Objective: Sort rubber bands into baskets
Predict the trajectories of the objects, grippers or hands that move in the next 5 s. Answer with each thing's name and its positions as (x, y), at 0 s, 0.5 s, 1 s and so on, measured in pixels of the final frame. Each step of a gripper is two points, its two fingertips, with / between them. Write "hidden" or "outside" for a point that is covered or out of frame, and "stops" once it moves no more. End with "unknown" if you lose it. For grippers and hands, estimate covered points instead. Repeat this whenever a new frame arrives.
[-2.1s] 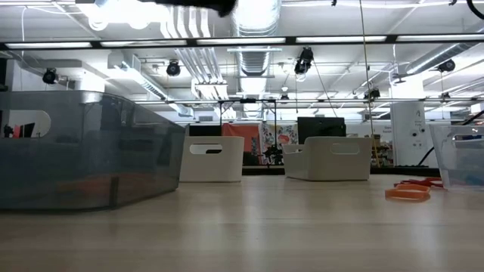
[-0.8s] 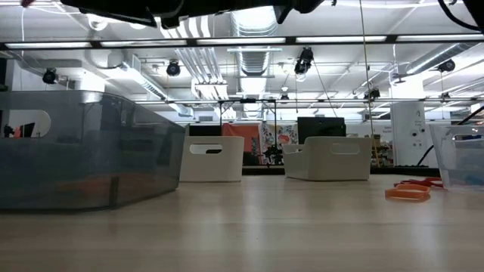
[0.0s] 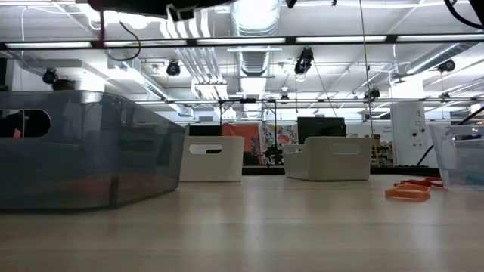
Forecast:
thin red rubber band: (119, 35) (185, 64) (209, 121) hidden hidden hidden hidden hidden hidden hidden hidden
robot's left gripper: outside outside (142, 7)/(141, 11) (172, 22)/(169, 21) (146, 11)/(142, 7) (144, 25)/(141, 24) (141, 23)/(137, 22) (128, 6)/(120, 4) (130, 12)/(122, 10) (134, 19)/(127, 18) (138, 18)/(130, 17)
robot's right gripper: (95, 2)/(95, 2) (182, 58)/(182, 58) (211, 103)/(211, 103) (213, 107)/(215, 108) (237, 97)/(240, 101) (319, 67)/(318, 75) (366, 98)/(359, 102) (395, 171)/(384, 169) (406, 193)/(396, 190) (384, 175)/(375, 173) (406, 194)/(396, 191)

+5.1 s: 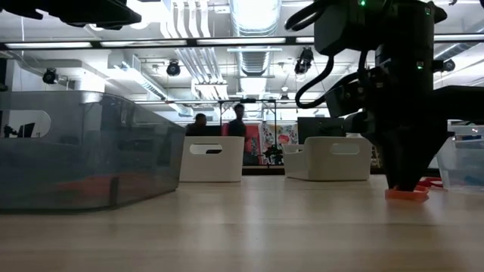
wide orange rubber band: (408, 193) (343, 165) (270, 91) (206, 25) (196, 16) (196, 17) (192, 20) (166, 45) (122, 79) (104, 101) (88, 144)
robot's left gripper: (138, 18)/(131, 17) (144, 24)/(137, 19) (160, 24)/(150, 13) (180, 18)/(171, 5) (194, 16)/(187, 2) (193, 9)/(192, 9) (189, 15)/(189, 15) (173, 15)/(173, 15) (106, 56)/(106, 56) (84, 83)/(84, 83) (81, 104)/(71, 94)
robot's right gripper: (401, 195)/(396, 193) (342, 157)/(342, 157) (245, 70)/(245, 70) (206, 19)/(206, 19) (200, 15)/(200, 15) (200, 14)/(200, 14) (193, 11)/(197, 11) (193, 15)/(203, 19) (205, 33)/(214, 35) (236, 73)/(244, 74) (249, 82)/(256, 82)

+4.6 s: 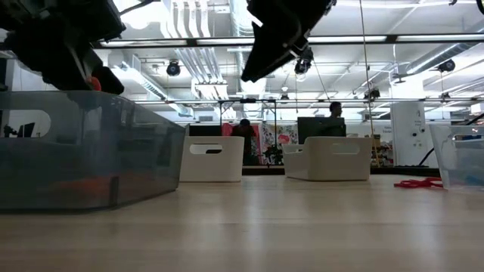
wide orange rubber band: (100, 106) (87, 154) (85, 197) stops
thin red rubber band: (418, 183) (418, 183) (418, 183) (418, 183) (418, 183) (418, 183) (418, 183) (418, 183) (395, 177) (342, 125) (291, 45)
robot's left gripper: (82, 89)/(82, 89) (83, 106)/(68, 92) (78, 122)/(52, 100) (100, 92)/(76, 73) (126, 65)/(110, 52) (131, 65)/(117, 54) (130, 66)/(116, 56) (130, 66)/(116, 56) (130, 67)/(116, 57) (130, 67)/(116, 57) (134, 64)/(121, 54)
robot's right gripper: (244, 79)/(251, 79) (249, 82)/(256, 82) (261, 89)/(268, 89) (340, 121)/(349, 122) (382, 144)/(389, 140) (371, 163)/(377, 160) (400, 179)/(403, 176) (401, 184)/(402, 182) (384, 185)/(384, 185) (331, 116)/(331, 116) outside

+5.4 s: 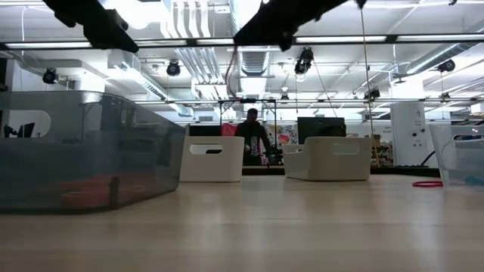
thin red rubber band: (233, 70) (210, 113) (216, 138) hidden hidden hidden hidden hidden hidden hidden hidden
thin red rubber band: (430, 184) (430, 184) (430, 184) (430, 184) (430, 184) (430, 184) (430, 184) (430, 184) (430, 184) (426, 184) (402, 180)
robot's left gripper: (135, 50)/(123, 39) (128, 57)/(117, 48) (127, 60)/(116, 52) (133, 61)/(125, 57) (137, 57)/(131, 53) (141, 51)/(134, 48) stops
robot's right gripper: (236, 40)/(236, 40) (209, 85)/(209, 85) (220, 116)/(221, 116) (212, 117)/(218, 116) (244, 68)/(248, 77) (352, 105)/(358, 108) (415, 157)/(419, 154) (418, 178)/(422, 174) (424, 188)/(427, 185) (419, 189)/(419, 189) (366, 172)/(366, 172)

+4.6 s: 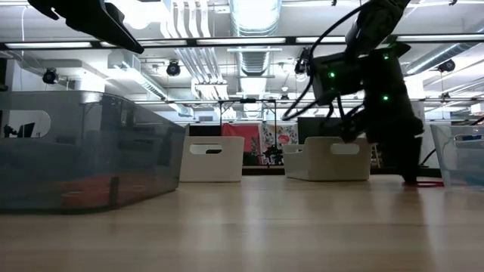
thin red rubber band: (426, 184) (396, 178) (328, 127) (265, 56) (234, 80) (212, 128) (209, 137) hidden hidden hidden hidden
robot's left gripper: (141, 51)/(134, 48) (141, 51)/(134, 47) (141, 50)/(134, 47) (145, 45)/(139, 41) (149, 40)/(144, 34) (152, 47)/(147, 42) (153, 49)/(148, 44) (152, 50)/(148, 44) (162, 37)/(159, 31) outside (107, 5)/outside
robot's right gripper: (411, 187)/(411, 187) (360, 166)/(360, 166) (313, 90)/(313, 90) (251, 16)/(251, 16) (211, 42)/(211, 42) (214, 105)/(214, 105) (216, 110)/(222, 109) (217, 104)/(223, 107) (232, 48)/(233, 55) (277, 32)/(273, 40) (322, 18)/(315, 28)

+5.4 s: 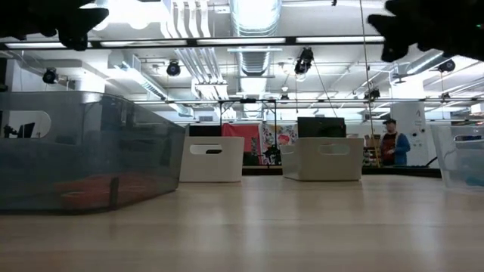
robot's left gripper: (106, 9)/outside (118, 49)/(105, 35) (118, 49)/(105, 40) (119, 54)/(106, 46) (120, 58)/(107, 50) (120, 59)/(107, 52) (120, 55)/(108, 48) stops
robot's right gripper: (378, 7)/(365, 19) outside/(393, 4) (404, 15)/(388, 22) (403, 37)/(386, 48) stops

